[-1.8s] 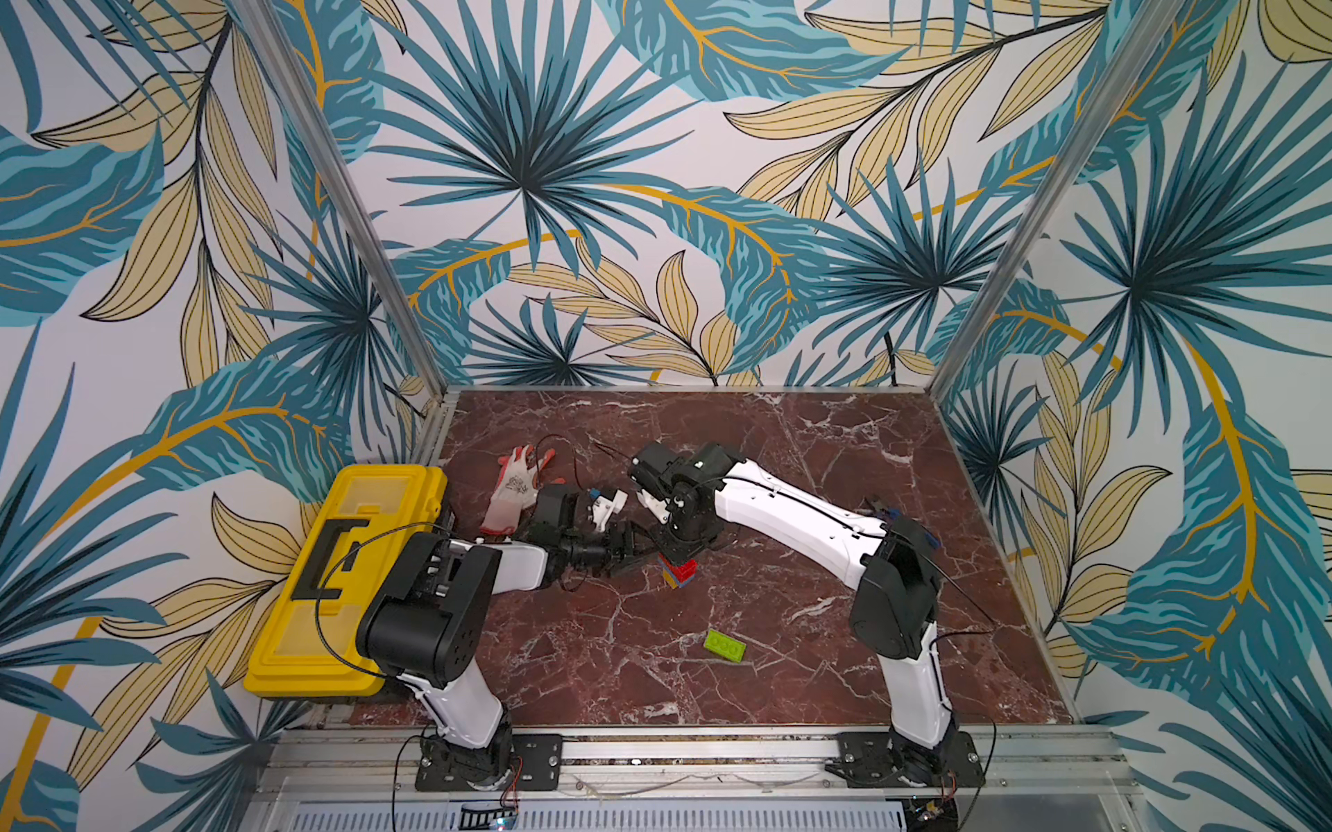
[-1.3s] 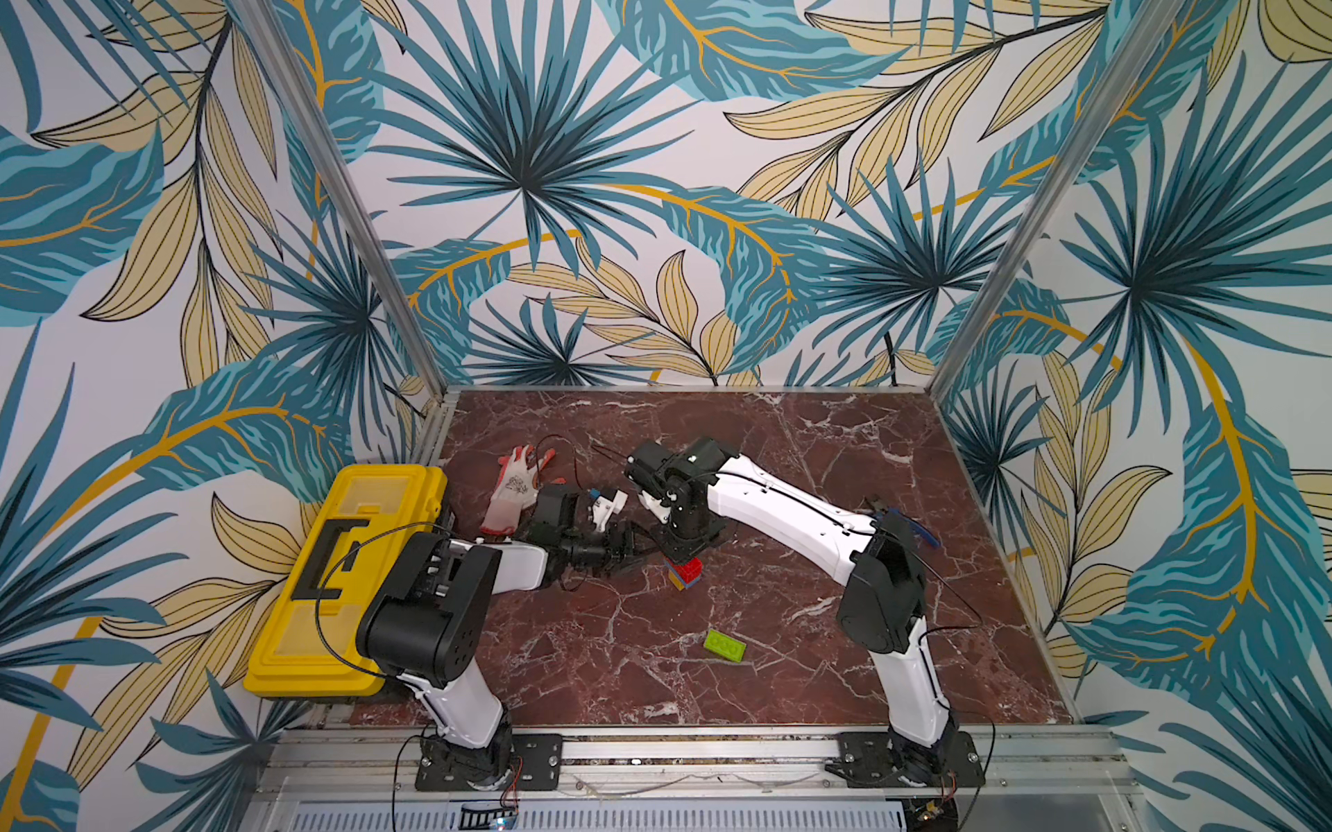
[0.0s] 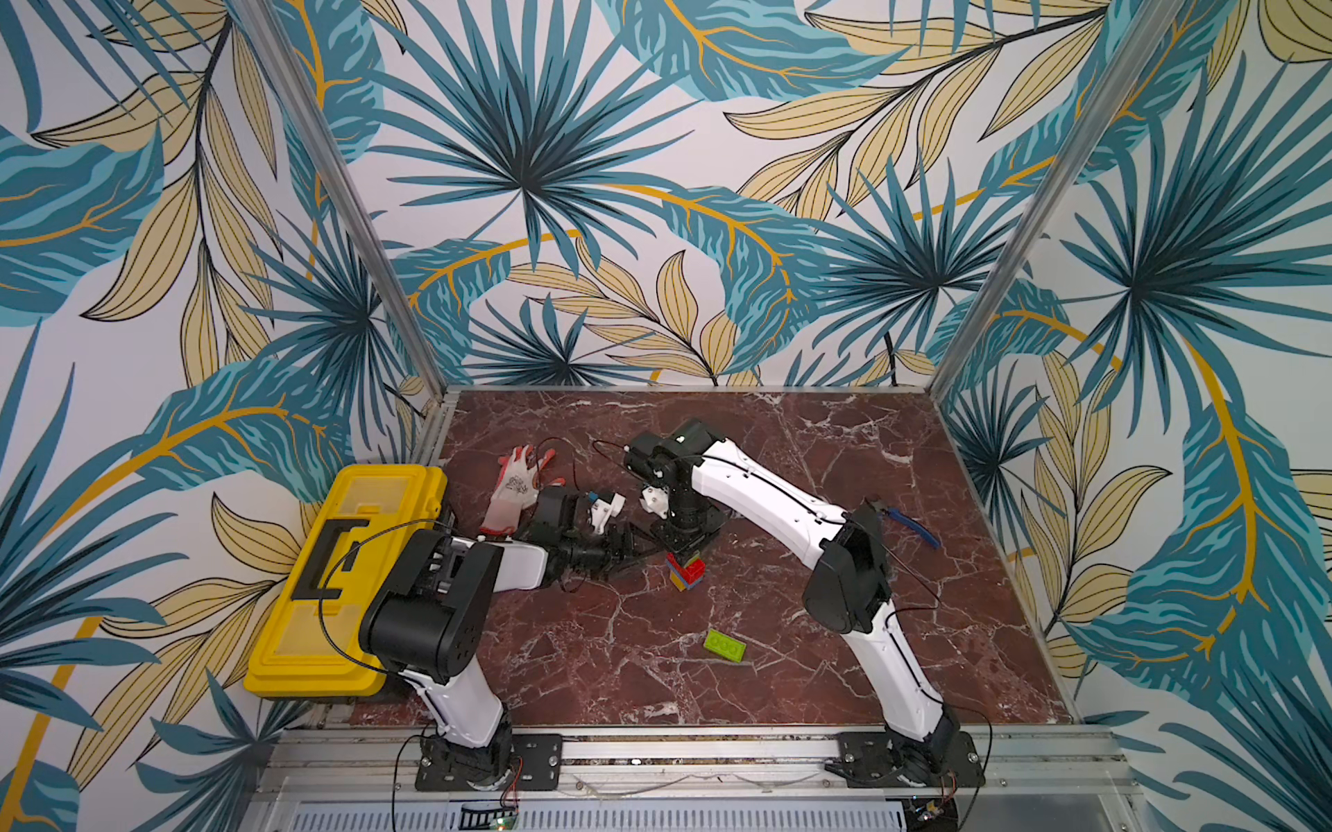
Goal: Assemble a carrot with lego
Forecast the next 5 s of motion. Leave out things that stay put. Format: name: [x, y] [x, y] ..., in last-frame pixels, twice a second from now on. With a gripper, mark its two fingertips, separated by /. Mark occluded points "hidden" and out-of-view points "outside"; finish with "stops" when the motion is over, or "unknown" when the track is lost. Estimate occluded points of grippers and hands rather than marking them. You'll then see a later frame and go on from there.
right gripper: [670, 549]/[689, 560] [670, 549]/[689, 560] [669, 552]/[687, 562] [668, 555]/[685, 566] [670, 544]/[689, 554] [702, 562]/[723, 576] [728, 613]/[751, 632] [714, 642]/[741, 660] [714, 647]/[739, 666] [711, 645]/[737, 664] [706, 625]/[731, 646]

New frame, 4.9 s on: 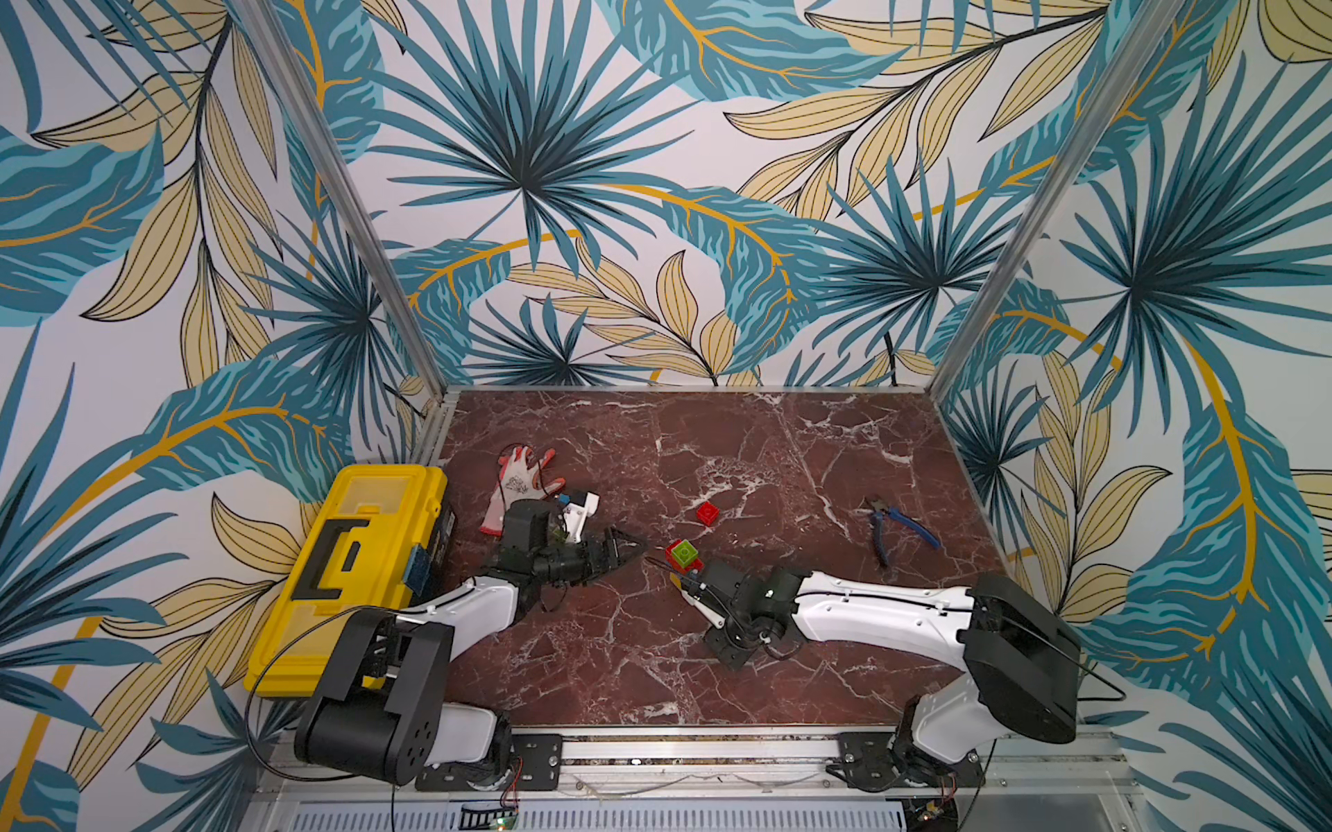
right gripper: [710, 643]/[735, 664] [693, 553]/[716, 574] [672, 545]/[695, 564] [672, 545]/[693, 561] [669, 542]/[690, 559] [666, 541]/[687, 557] [666, 541]/[685, 555] [665, 542]/[684, 558] [664, 545]/[682, 560] stops

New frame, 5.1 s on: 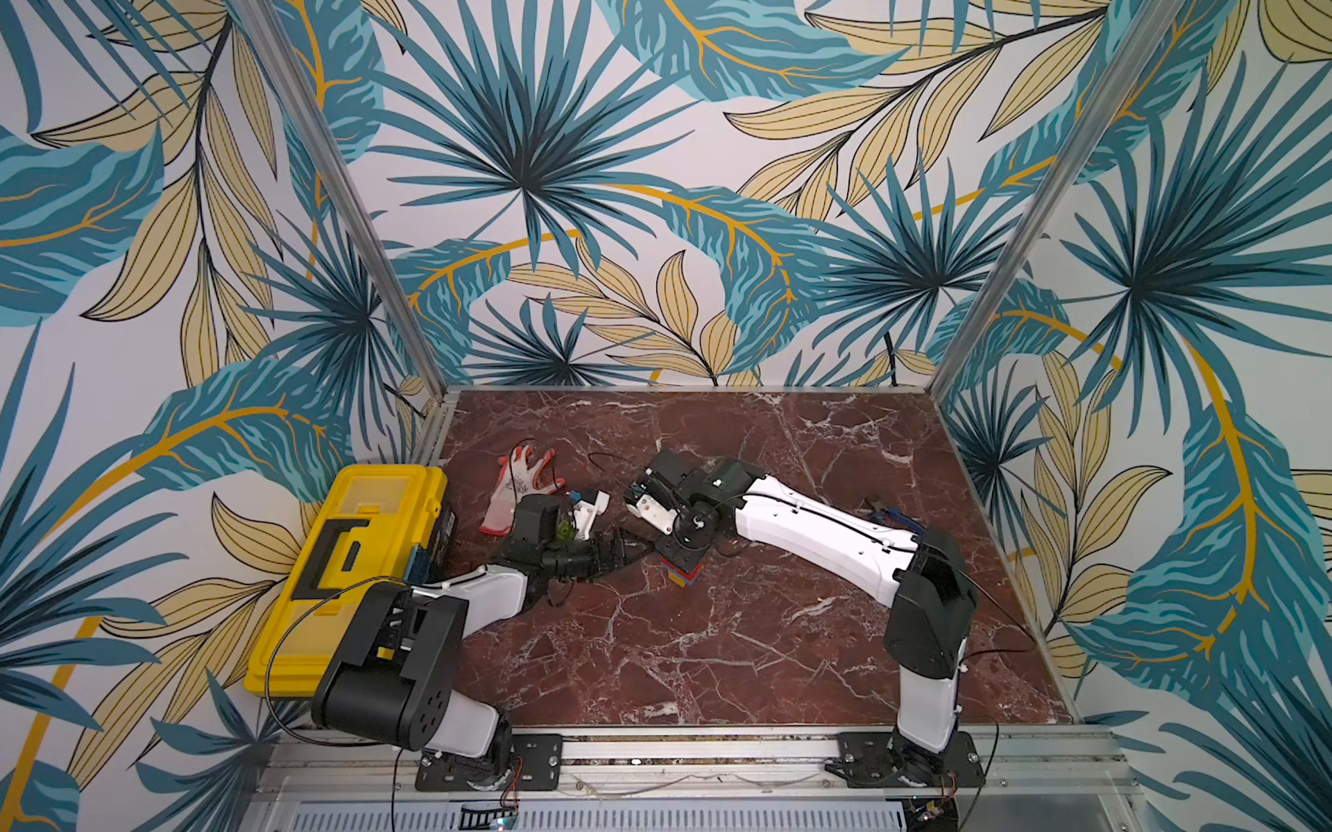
left gripper: [653, 543]/[649, 549] [654, 539]/[651, 546] [656, 530]/[653, 539] [656, 530]/[653, 537] [657, 530]/[655, 537] [660, 530]/[658, 537] [657, 520]/[652, 527] [649, 503]/[641, 512] stops
right gripper: [662, 553]/[687, 570] [671, 551]/[699, 562] [672, 551]/[701, 557] [677, 553]/[704, 560] [678, 550]/[705, 559] [676, 545]/[703, 555] [695, 524]/[716, 532] [710, 495]/[726, 497] [699, 507]/[718, 506] stops

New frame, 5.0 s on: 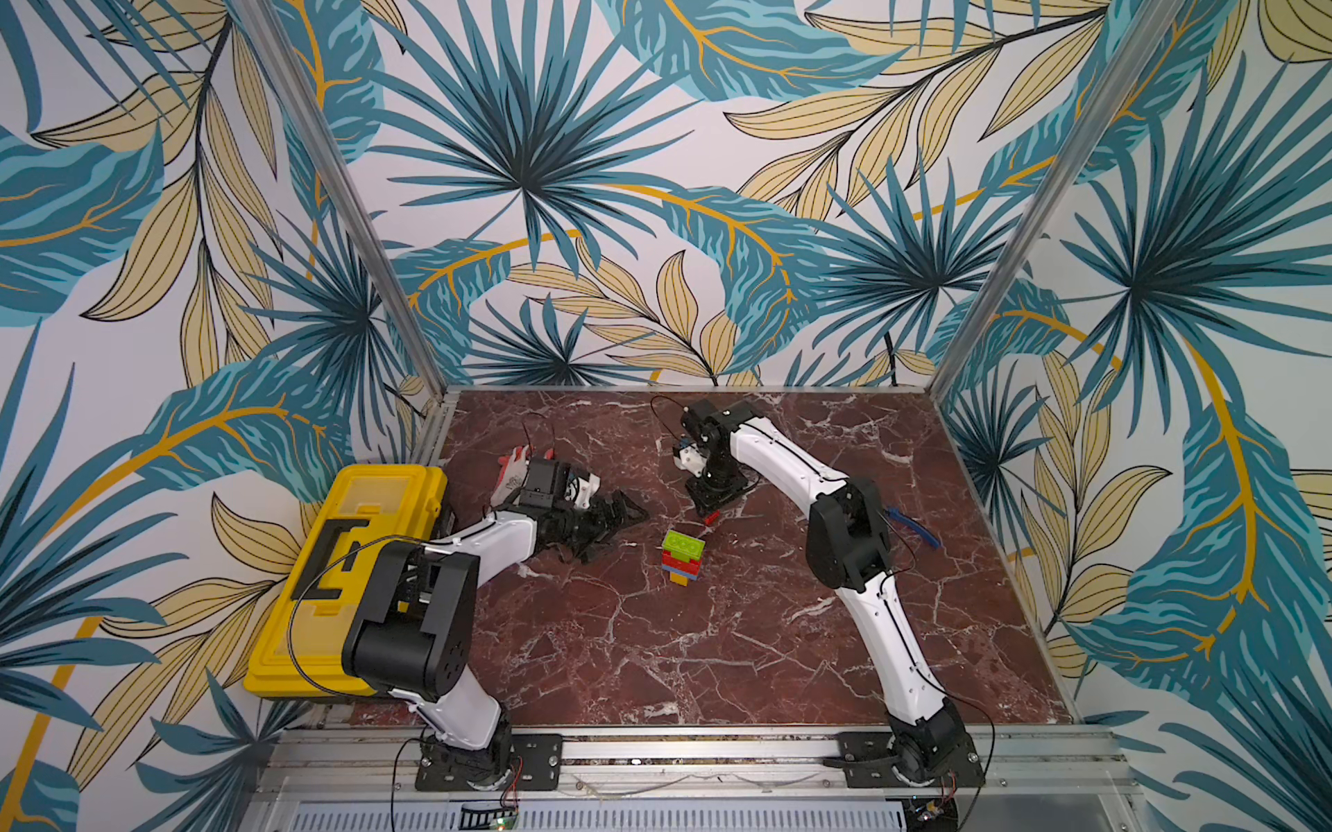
small red lego brick: [710, 514] [711, 515] [724, 508] [734, 505] [727, 518] [715, 532] [709, 539] stops
left gripper: [649, 514]/[641, 522] [664, 519]/[643, 541] [670, 525]/[650, 554] [672, 532]/[655, 561] [669, 535]/[652, 565] [660, 531]/[642, 560] [651, 518]/[635, 541] [665, 530]/[649, 554] [674, 545]/[660, 568] stops
right gripper: [699, 514]/[720, 508] [701, 514]/[722, 508] [714, 505]/[735, 501] [726, 500]/[747, 498] [719, 512]/[741, 511] [704, 526]/[727, 524] [697, 530]/[722, 528] stops

